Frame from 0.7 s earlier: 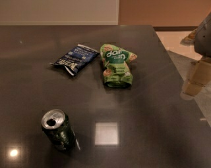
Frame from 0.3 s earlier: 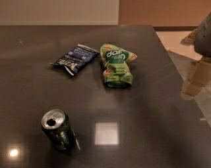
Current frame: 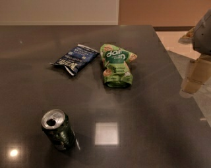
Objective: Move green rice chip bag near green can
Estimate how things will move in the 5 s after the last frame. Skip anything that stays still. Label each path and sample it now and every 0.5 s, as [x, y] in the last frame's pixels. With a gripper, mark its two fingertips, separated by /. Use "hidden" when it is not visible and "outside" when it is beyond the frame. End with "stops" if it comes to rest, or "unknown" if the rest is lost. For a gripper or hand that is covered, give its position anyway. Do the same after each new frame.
green rice chip bag: [117, 65] [117, 65] [117, 65] [117, 65] [117, 65] [117, 65] [117, 65] [117, 65] [119, 64] [118, 62] [112, 67]
robot gripper: [185, 96]/[180, 41] [174, 86]/[168, 37] [157, 79]/[157, 36] [138, 74]/[145, 37] [119, 69]/[134, 38] [114, 71]/[133, 46] [109, 72]/[133, 53] [106, 73]/[131, 60] [111, 71]/[126, 63] [114, 70]/[122, 63] [112, 76]/[118, 68]

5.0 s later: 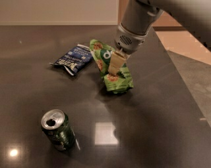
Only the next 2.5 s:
green rice chip bag: [112, 67] [104, 81] [98, 91] [95, 97] [91, 101] [86, 109]
robot gripper: [112, 76]/[118, 68] [107, 90]/[112, 81] [103, 99]/[108, 90] [101, 106]/[106, 96] [98, 110]/[104, 100] [97, 115]/[104, 91]

